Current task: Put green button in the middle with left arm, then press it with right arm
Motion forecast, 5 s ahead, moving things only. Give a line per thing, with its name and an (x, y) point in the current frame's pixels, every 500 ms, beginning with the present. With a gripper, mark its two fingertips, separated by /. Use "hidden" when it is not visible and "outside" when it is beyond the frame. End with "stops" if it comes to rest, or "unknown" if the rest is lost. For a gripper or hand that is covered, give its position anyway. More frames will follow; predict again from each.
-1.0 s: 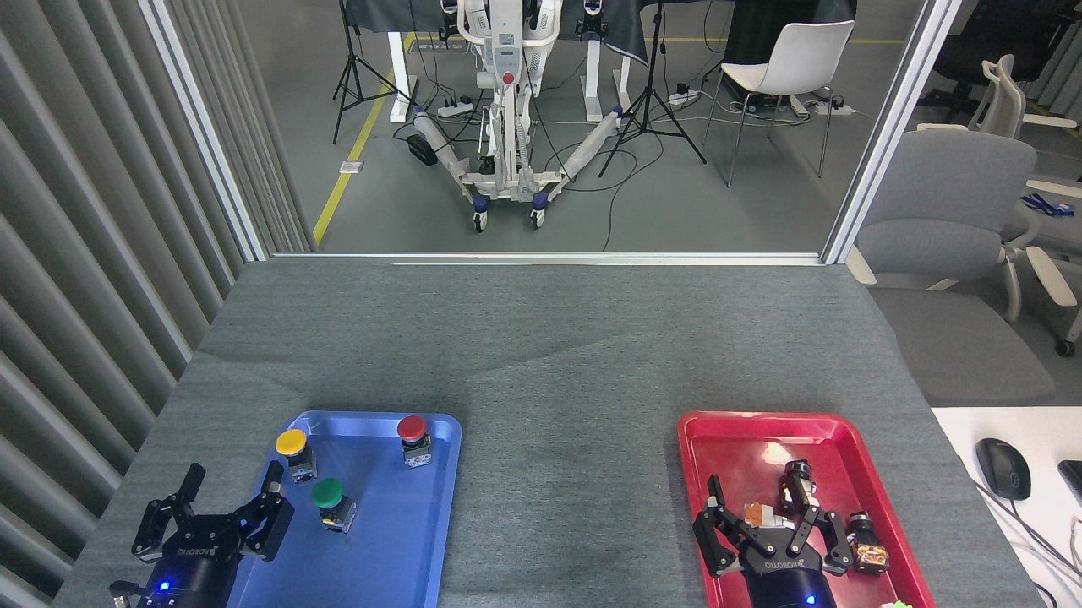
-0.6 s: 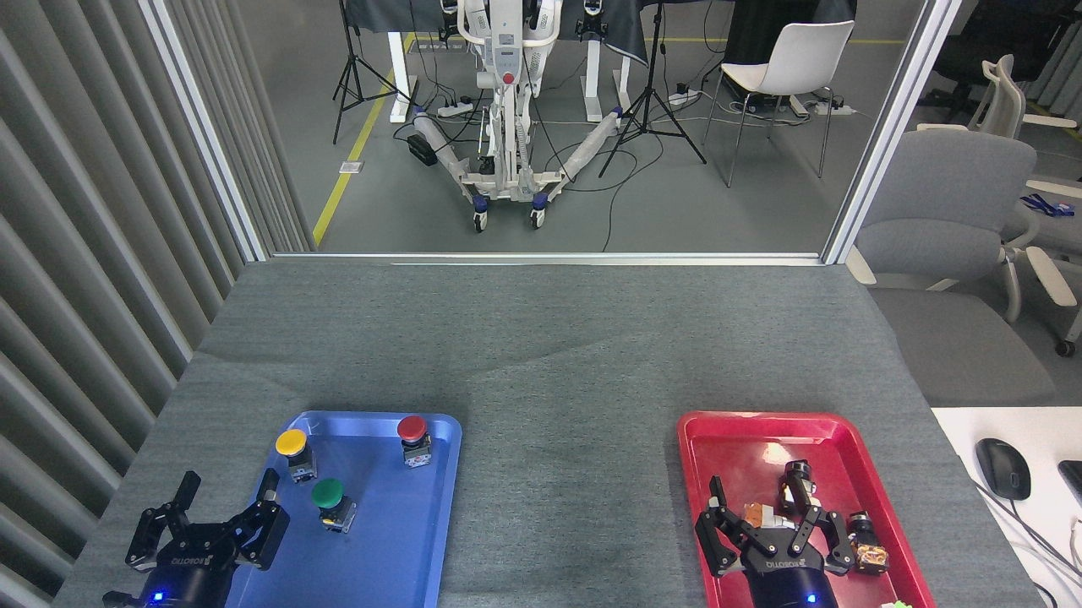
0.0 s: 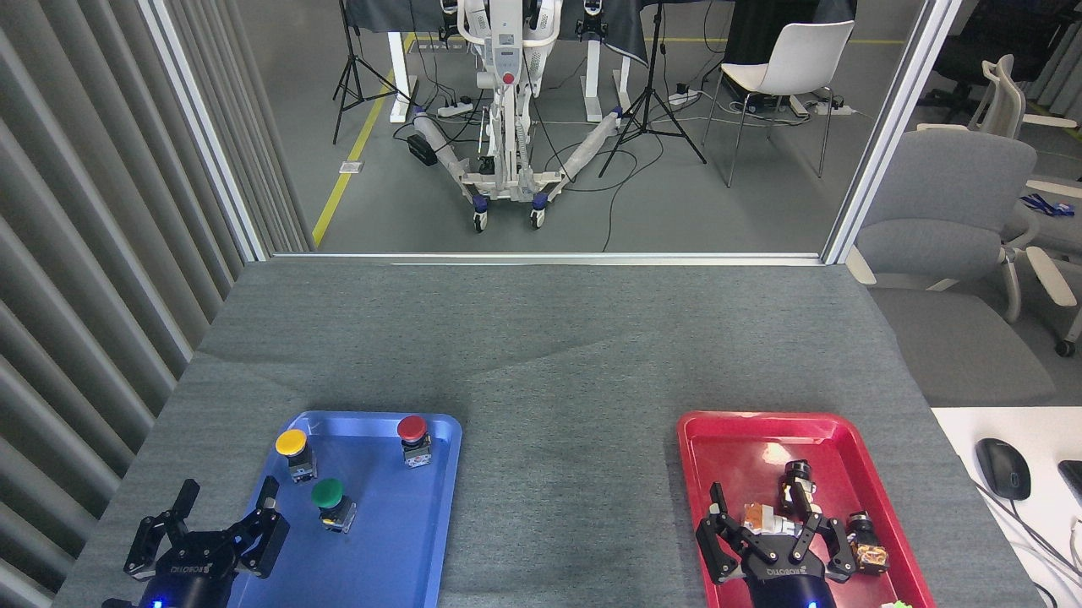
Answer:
green push button: (333, 505) (333, 505) (333, 505) (333, 505) (333, 505) (333, 505) (333, 505) (332, 504) (343, 490) (453, 462) (584, 513)
robot's left gripper: (193, 475)/(266, 471) (192, 475)/(266, 471) (192, 475)/(266, 472) (192, 476)/(266, 473) (193, 477)/(267, 473) (245, 500)/(311, 511) (276, 505)/(336, 519) (302, 488)/(349, 499) (326, 490)/(326, 490) (485, 446)/(485, 446) (599, 506)/(599, 506)

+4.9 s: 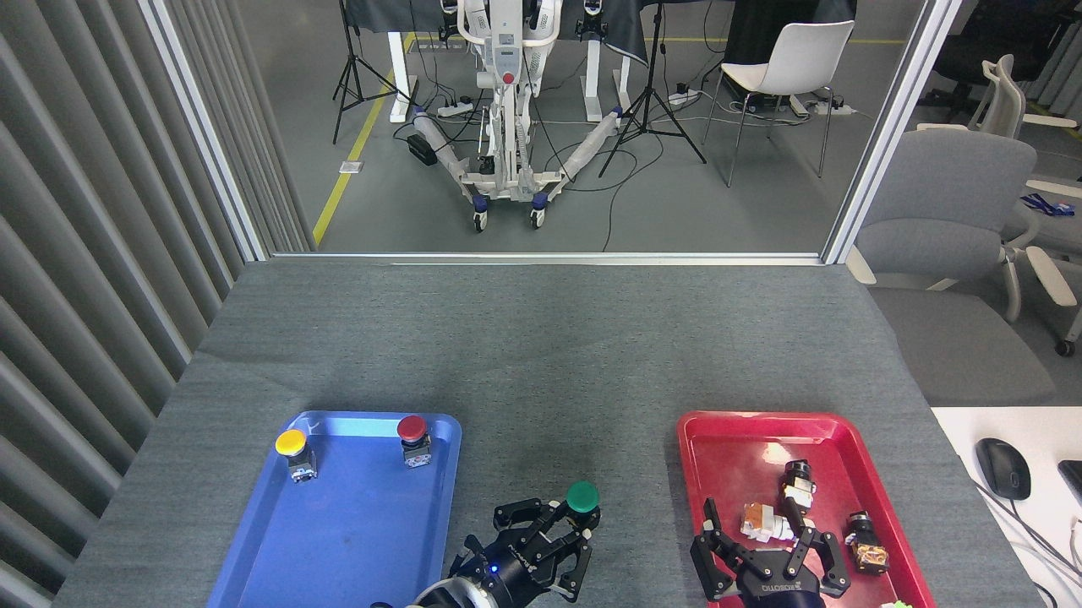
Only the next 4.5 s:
green push button: (582, 508) (593, 530) stops
robot's left gripper: (589, 496)/(589, 496) (572, 502)/(621, 548) (561, 485)/(615, 530) (330, 480)/(403, 486) (240, 504)/(315, 502) (231, 511)/(307, 507) (220, 512)/(296, 506) stops
robot's right gripper: (783, 499)/(710, 501) (784, 497)/(713, 500) (768, 492)/(720, 493) (716, 491)/(716, 491) (641, 495)/(641, 495) (603, 504)/(603, 504) (598, 503)/(598, 503) (704, 472)/(633, 484) (775, 488)/(701, 495) (801, 493)/(725, 496)

